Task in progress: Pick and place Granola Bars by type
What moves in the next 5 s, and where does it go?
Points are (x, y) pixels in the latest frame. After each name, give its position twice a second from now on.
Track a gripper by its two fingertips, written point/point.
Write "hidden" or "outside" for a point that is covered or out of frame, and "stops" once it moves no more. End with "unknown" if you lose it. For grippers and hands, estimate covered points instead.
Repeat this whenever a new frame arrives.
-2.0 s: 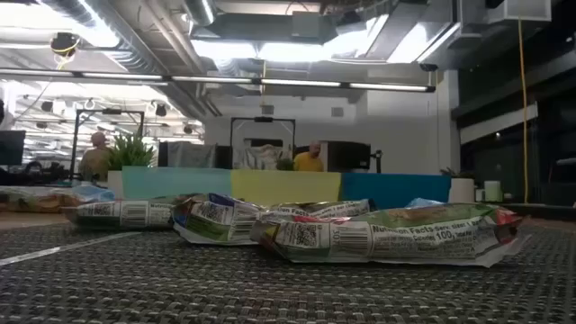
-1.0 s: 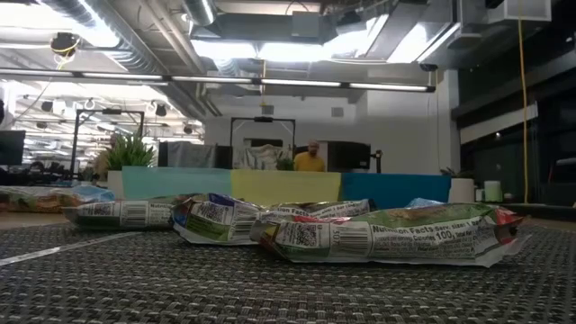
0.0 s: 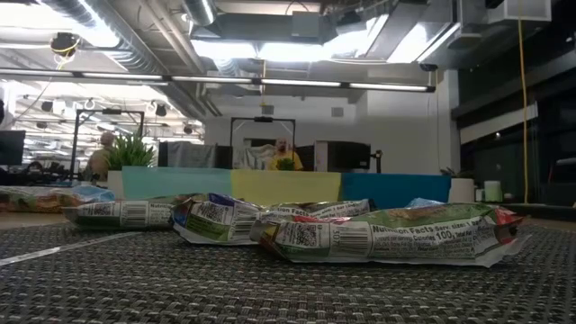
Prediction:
robot's left gripper: outside outside outside outside outside (171, 61)/(170, 59) (176, 84)/(175, 82) (176, 84)/(175, 83) (175, 83)/(173, 82) (170, 81)/(167, 78) (148, 83)/(145, 80)
robot's right gripper: outside outside outside outside outside outside (440, 52)/(438, 57) (468, 134)/(454, 142) (480, 182)/(475, 178) (464, 179)/(477, 182) (464, 196)/(483, 197)

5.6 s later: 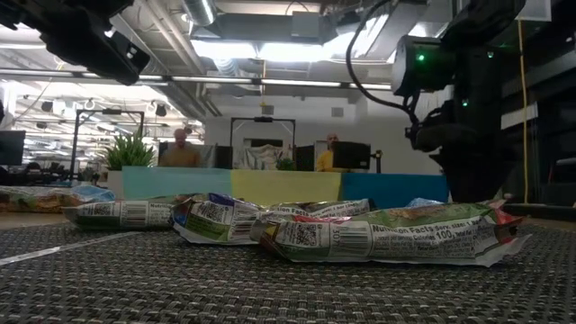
red and white granola bar: (479, 209) (453, 171) (428, 133) (402, 95) (399, 114) (386, 151) hidden hidden hidden hidden hidden
robot's left gripper: (135, 79)/(130, 76) (133, 77)/(127, 74) (134, 76)/(128, 74) (143, 79)/(138, 76) (142, 79)/(138, 76) (143, 79)/(138, 76) (142, 79)/(138, 76) (142, 79)/(138, 77) (127, 98)/(123, 96) (133, 112)/(129, 110) (149, 132)/(141, 131)
robot's right gripper: (459, 214)/(475, 214) (468, 210)/(471, 211) (438, 119)/(440, 121) (395, 101)/(396, 102) (390, 123)/(391, 124) (379, 160)/(380, 160) (378, 187)/(379, 187) (372, 172)/(376, 172) (369, 108)/(372, 111) (382, 78)/(385, 83) (370, 80)/(372, 85)

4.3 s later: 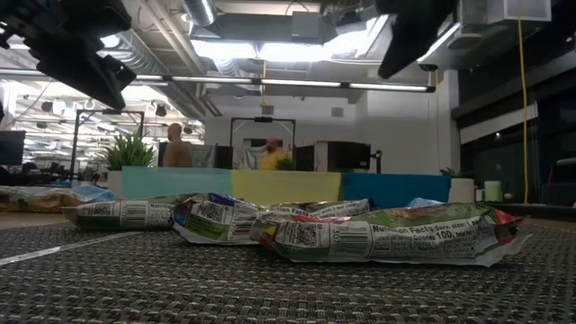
light blue granola bar: (90, 196) (90, 196) (90, 196) (90, 196) (90, 196) (90, 196) (90, 196) (90, 196) (90, 196) (93, 192) (138, 164)
robot's left gripper: (124, 108)/(120, 106) (143, 120)/(136, 116) (147, 158)/(135, 159) (141, 181)/(130, 184) (153, 150)/(144, 149) (110, 153)/(97, 153) (121, 156)/(111, 154) (107, 179)/(106, 178) (101, 192)/(95, 193) (99, 200)/(96, 201) (151, 165)/(151, 165)
robot's right gripper: (380, 75)/(383, 78) (371, 80)/(373, 86) (371, 81)/(373, 85) (371, 82)/(373, 86) (372, 84)/(374, 88) (378, 91)/(379, 94) (378, 91)/(379, 94) (380, 94)/(381, 97) (386, 112)/(386, 113) (382, 108)/(382, 109) (382, 108)/(383, 109)

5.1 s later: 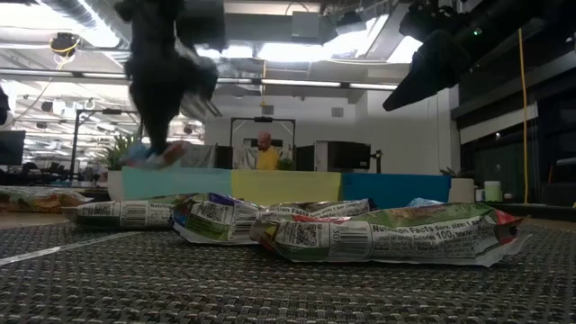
light blue granola bar: (153, 155) (200, 60) (221, 23) (236, 9) (259, 5) (276, 3) (280, 2) (286, 6) (297, 13) (307, 20) (350, 17)
robot's left gripper: (167, 148)/(166, 148) (214, 44)/(214, 44) (229, 11)/(230, 11) outside outside outside outside outside outside outside outside
robot's right gripper: (382, 108)/(383, 109) (379, 104)/(380, 106) (360, 77)/(361, 79) (339, 37)/(341, 42) (334, 1)/(333, 15) (289, 4)/(290, 16) outside/(271, 7) outside outside (302, 35)/(302, 37) (357, 38)/(357, 40)

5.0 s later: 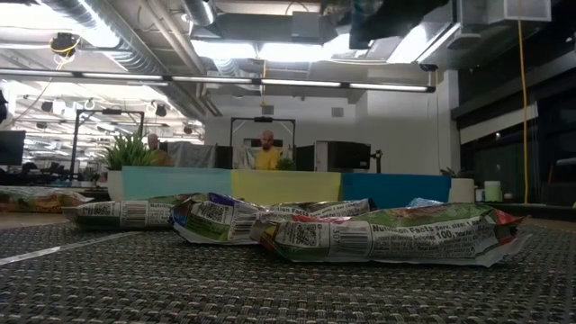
light blue granola bar: (350, 17) (383, 12) (384, 60) (380, 102) (375, 143) hidden hidden hidden hidden hidden hidden
small potted plant: (285, 168) (275, 168) (263, 162) (257, 162) (252, 165) (249, 167) (250, 167) (253, 166) (257, 165) (262, 165) (263, 168)
robot's right gripper: (357, 38)/(357, 40) (386, 29)/(388, 30) (390, 79)/(392, 79) (382, 128)/(384, 127) (379, 178)/(381, 177) (384, 181)/(386, 180) (386, 180)/(390, 178) (387, 129)/(391, 130) (411, 73)/(414, 83) (414, 73)/(420, 83) (412, 132)/(419, 134)

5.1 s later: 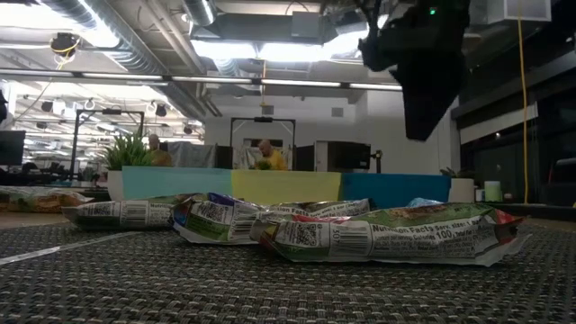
light blue granola bar: (428, 208) (428, 208) (428, 208) (433, 208) (436, 177) (437, 158) hidden hidden hidden hidden (325, 54)
small potted plant: (263, 169) (247, 171) hidden hidden hidden (188, 167) (181, 164) (167, 160) (125, 156) (55, 151) (2, 151)
robot's left gripper: outside (233, 0)/outside (233, 0)/outside (233, 1)/outside (233, 1)/outside (233, 1)/outside (233, 1)/outside outside outside outside (238, 3)/outside
robot's right gripper: (411, 142)/(419, 144) (418, 167)/(439, 164) (422, 219)/(449, 218) (430, 220)/(447, 219) (438, 212)/(444, 211) (427, 70)/(427, 78) outside outside outside (319, 27)/(318, 30) (313, 75)/(312, 77)

